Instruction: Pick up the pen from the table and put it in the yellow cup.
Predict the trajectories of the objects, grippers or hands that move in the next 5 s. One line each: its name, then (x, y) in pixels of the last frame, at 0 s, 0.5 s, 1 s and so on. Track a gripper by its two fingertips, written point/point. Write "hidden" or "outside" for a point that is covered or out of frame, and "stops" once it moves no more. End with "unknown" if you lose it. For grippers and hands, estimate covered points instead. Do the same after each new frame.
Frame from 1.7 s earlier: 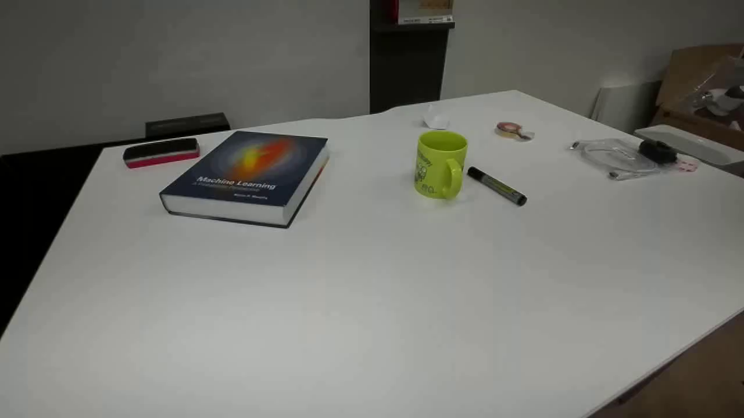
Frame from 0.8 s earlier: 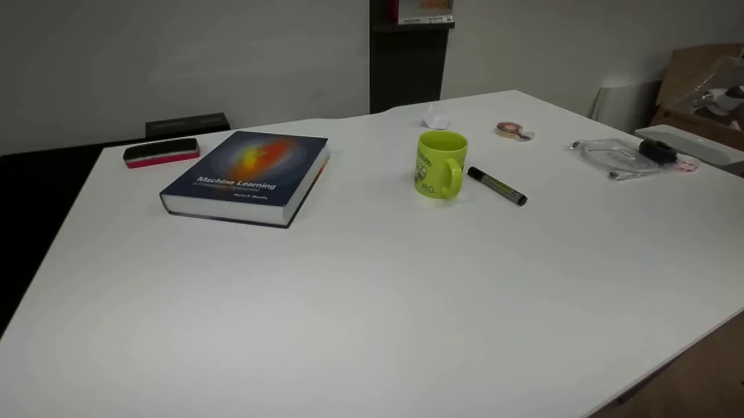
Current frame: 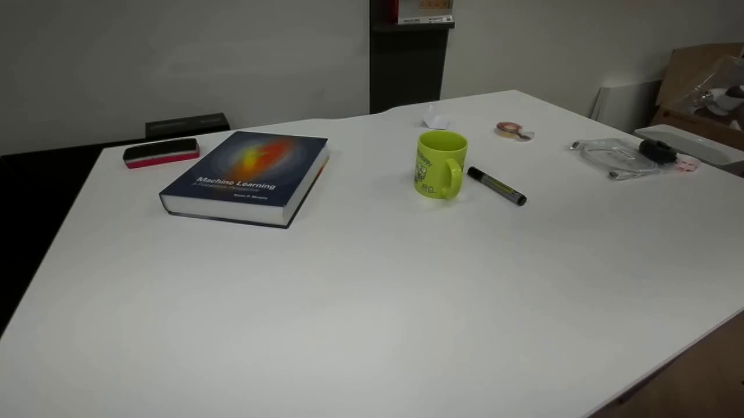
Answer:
gripper: outside outside/(709, 11) (687, 9)/(646, 14) (598, 86)/(567, 96) (553, 116)/(526, 129) (536, 131)/(507, 145) (528, 136)/(494, 149) (530, 143)/(498, 158) (526, 167)/(498, 185) (525, 180)/(498, 197) (521, 178)/(494, 194)

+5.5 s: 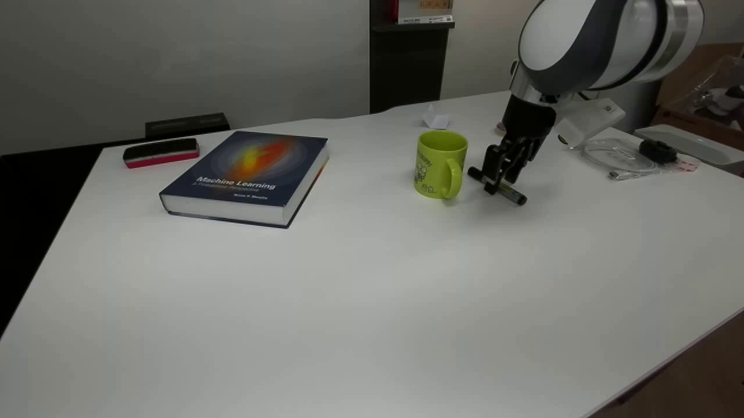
black marker pen: (496, 186) (499, 183) (512, 162) (534, 106) (538, 69) (539, 70) (539, 86) (513, 96) (493, 108) (481, 115) (475, 124)
gripper: (509, 180)/(491, 191) (500, 183)/(495, 187) (509, 169)/(503, 173) (535, 106)/(529, 109) (530, 65)/(523, 65) (533, 74)/(527, 74) (541, 95)/(535, 96) (512, 104)/(505, 105) (493, 116)/(485, 118) (482, 122)/(475, 124) (477, 131)/(470, 133)

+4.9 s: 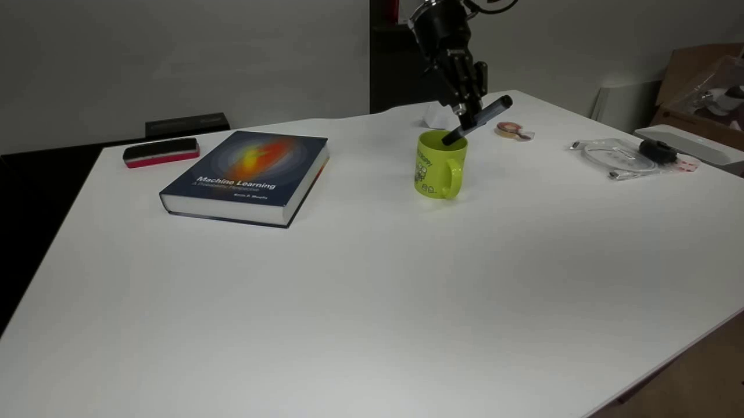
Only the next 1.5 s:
black marker pen: (477, 121) (460, 139) (439, 160) (439, 160)
gripper: (478, 128)/(471, 130) (475, 132)/(460, 136) (462, 88)/(431, 96) (448, 2)/(415, 15)

